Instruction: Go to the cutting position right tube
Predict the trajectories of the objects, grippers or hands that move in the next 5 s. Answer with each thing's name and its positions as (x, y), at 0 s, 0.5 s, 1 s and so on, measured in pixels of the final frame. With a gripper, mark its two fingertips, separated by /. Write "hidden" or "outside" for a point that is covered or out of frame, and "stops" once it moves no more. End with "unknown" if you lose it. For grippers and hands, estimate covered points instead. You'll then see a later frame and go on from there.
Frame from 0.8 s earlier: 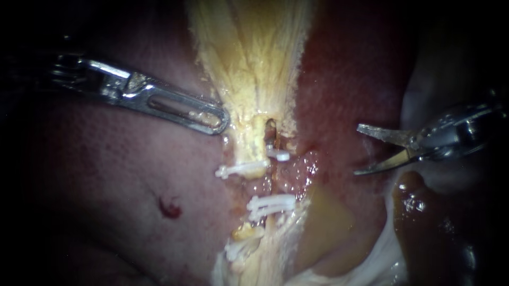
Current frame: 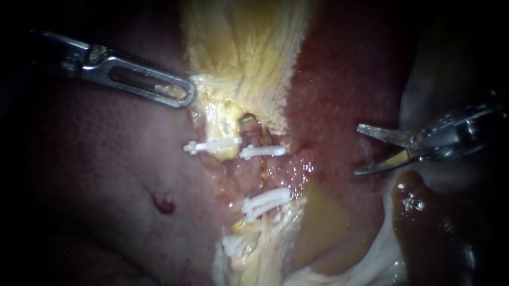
right gripper: (358, 127)/(354, 173) (336, 138)/(331, 183) (314, 148)/(308, 192) (293, 157)/(287, 200) (274, 160)/(268, 201) (271, 159)/(263, 197) (256, 160)/(250, 197) (231, 165)/(230, 203) (226, 169)/(230, 208) (219, 173)/(225, 213) (212, 177)/(220, 218)

